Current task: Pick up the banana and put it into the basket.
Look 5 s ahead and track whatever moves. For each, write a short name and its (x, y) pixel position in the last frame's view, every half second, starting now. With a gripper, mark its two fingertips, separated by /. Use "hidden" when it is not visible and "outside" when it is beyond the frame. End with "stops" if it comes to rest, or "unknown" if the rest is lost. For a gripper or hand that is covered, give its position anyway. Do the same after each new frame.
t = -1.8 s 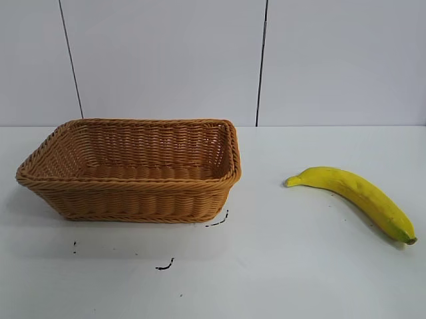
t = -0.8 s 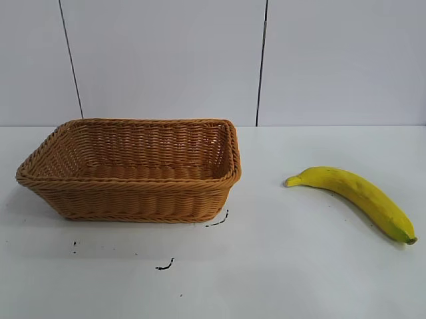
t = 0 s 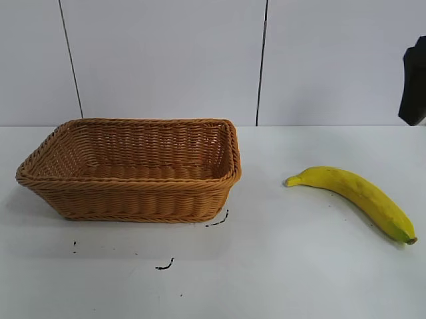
yellow banana: (358, 195) (358, 195) (358, 195) (358, 195) (358, 195) (358, 195) (358, 195) (364, 192) (375, 156) (375, 95) (324, 76)
black robot gripper: (409, 124)/(425, 114) (359, 139)/(411, 128) (336, 179)/(385, 171) (340, 186)/(390, 179) (342, 193)/(394, 186) (343, 198)/(392, 192) (344, 204)/(389, 198) (358, 204)/(393, 198) (375, 169)/(403, 160) (376, 109)/(407, 100) (325, 91)/(353, 81)

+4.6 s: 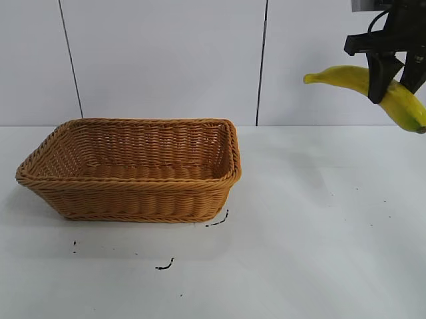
yellow banana: (373, 89) (310, 74) (196, 70) (127, 86) (134, 134) (141, 162) stops
black robot gripper: (375, 103)/(406, 94) (311, 88)/(338, 78) (204, 88)/(226, 74) (138, 106)/(156, 94) (146, 150)/(160, 138) (132, 144)/(146, 137) (140, 112)/(189, 89) (211, 77)/(268, 74) (279, 68)/(339, 69) (345, 65)/(403, 69) (389, 93)/(425, 95)

